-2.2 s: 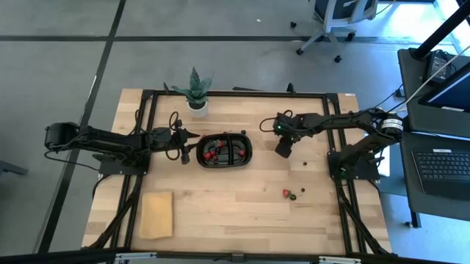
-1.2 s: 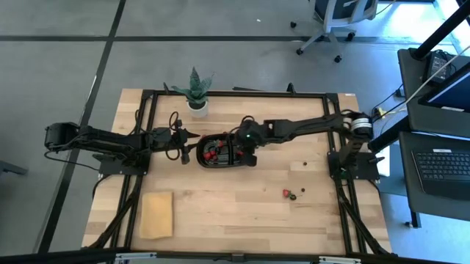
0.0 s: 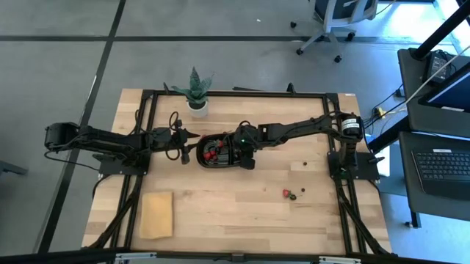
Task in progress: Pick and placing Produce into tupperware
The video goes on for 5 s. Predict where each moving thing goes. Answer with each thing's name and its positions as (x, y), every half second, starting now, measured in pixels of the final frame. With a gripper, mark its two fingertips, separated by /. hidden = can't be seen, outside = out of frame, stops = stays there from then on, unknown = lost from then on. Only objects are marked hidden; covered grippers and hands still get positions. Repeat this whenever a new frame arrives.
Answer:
robot's right gripper: (238, 153)/(239, 148) (238, 153)/(239, 148) (238, 155)/(239, 147) (250, 157)/(252, 146) (280, 157)/(286, 149) (299, 162)/(308, 157) (298, 164)/(307, 159) (300, 167)/(309, 162) (302, 166)/(308, 163) (304, 165)/(306, 164) (283, 161)/(285, 160)

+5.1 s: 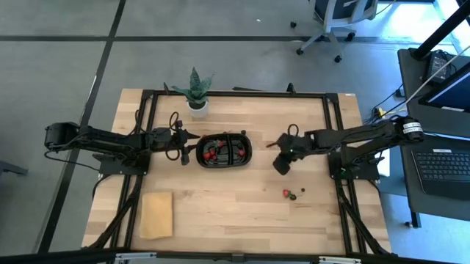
robot's left gripper: (201, 137)/(202, 144) (201, 137)/(202, 144) (201, 137)/(202, 144) (201, 137)/(202, 144) (201, 137)/(202, 144) (201, 137)/(202, 144) (201, 138)/(202, 144) (200, 139)/(201, 145) (200, 140)/(201, 146) (204, 138)/(205, 144) (194, 130)/(196, 137)
robot's right gripper: (276, 159)/(277, 158) (243, 146)/(243, 143) (221, 154)/(221, 152) (220, 160)/(220, 158) (220, 160)/(220, 157) (220, 162)/(220, 155) (228, 152)/(228, 142) (261, 161)/(263, 151) (291, 183)/(294, 174) (301, 190)/(305, 182) (300, 190)/(304, 182)

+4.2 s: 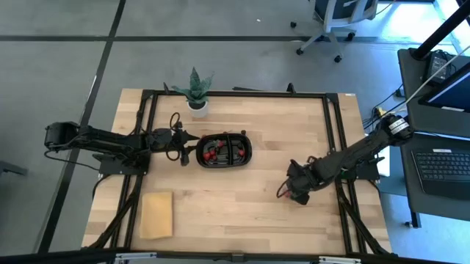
robot's left gripper: (201, 139)/(202, 145) (203, 135)/(204, 141) (189, 129)/(190, 136) (183, 130)/(184, 137) stops
robot's right gripper: (299, 187)/(303, 178) (300, 191)/(304, 182) (300, 190)/(305, 182) (301, 194)/(307, 187) (301, 193)/(306, 187) (302, 190)/(304, 188) (303, 190)/(304, 189) (302, 190)/(304, 188) stops

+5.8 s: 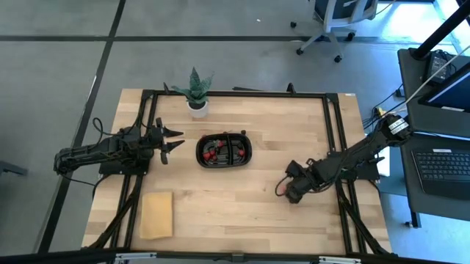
robot's right gripper: (294, 182)/(295, 181) (256, 159)/(256, 157) (225, 151)/(225, 149) (218, 157)/(218, 155) (219, 158)/(219, 156) (218, 159)/(218, 154) (221, 159)/(221, 152) (246, 169)/(247, 161) (275, 190)/(276, 182) (279, 194)/(281, 187) (278, 195)/(284, 184)

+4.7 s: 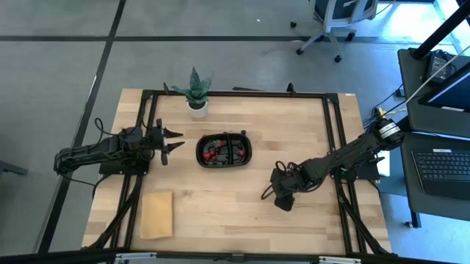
red strawberry: hidden hidden hidden hidden hidden hidden hidden (220, 145) (214, 151) (216, 153) (216, 158)
robot's right gripper: (279, 195)/(282, 186) (283, 191)/(291, 182) (283, 192)/(292, 184) (284, 198)/(292, 189) (285, 196)/(291, 191) (273, 192)/(276, 186) (240, 172)/(242, 164) (215, 149)/(217, 142) (214, 154)/(216, 148) stops

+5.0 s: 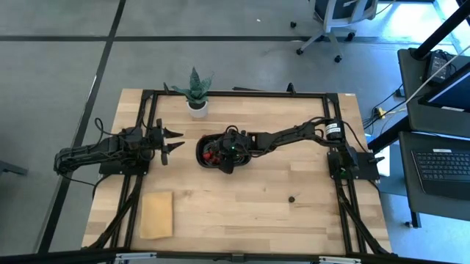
dark blackberry: (292, 199) (292, 199) (292, 199) hidden hidden hidden hidden hidden hidden hidden (239, 147)
robot's right gripper: (216, 156)/(218, 148) (221, 156)/(223, 148) (258, 180)/(259, 171) (288, 201)/(291, 191) (298, 207)/(298, 197) (302, 200)/(300, 191) (294, 207)/(291, 198) (293, 207)/(291, 197) (292, 205)/(291, 200) (283, 199)/(282, 194) (240, 179)/(238, 173)

